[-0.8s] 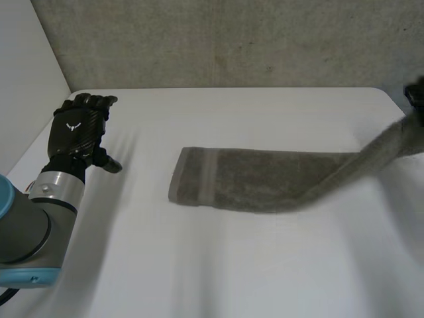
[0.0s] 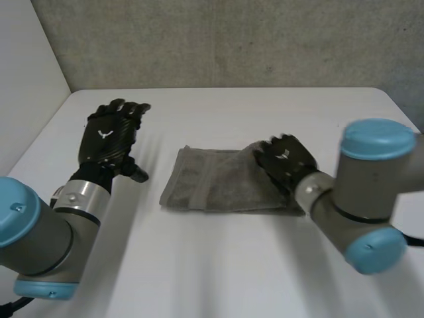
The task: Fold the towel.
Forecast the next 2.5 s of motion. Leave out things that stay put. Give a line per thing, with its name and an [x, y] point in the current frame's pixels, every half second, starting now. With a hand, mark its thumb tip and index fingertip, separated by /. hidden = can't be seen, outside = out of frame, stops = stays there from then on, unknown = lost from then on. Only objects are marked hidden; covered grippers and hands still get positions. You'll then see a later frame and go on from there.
gray towel: [231, 181] [254, 185] [248, 191] [245, 195] stops
left robot hand: [146, 178]/[150, 106] [160, 182]/[166, 108] [170, 167]/[173, 91] [193, 184]/[200, 109] [205, 189]/[215, 114] [184, 140]/[187, 56]
right robot hand: [266, 172]/[255, 154] [325, 193]/[317, 173] [278, 193]/[255, 155] [262, 202]/[236, 151] [287, 188]/[274, 127] [297, 146]/[290, 76]

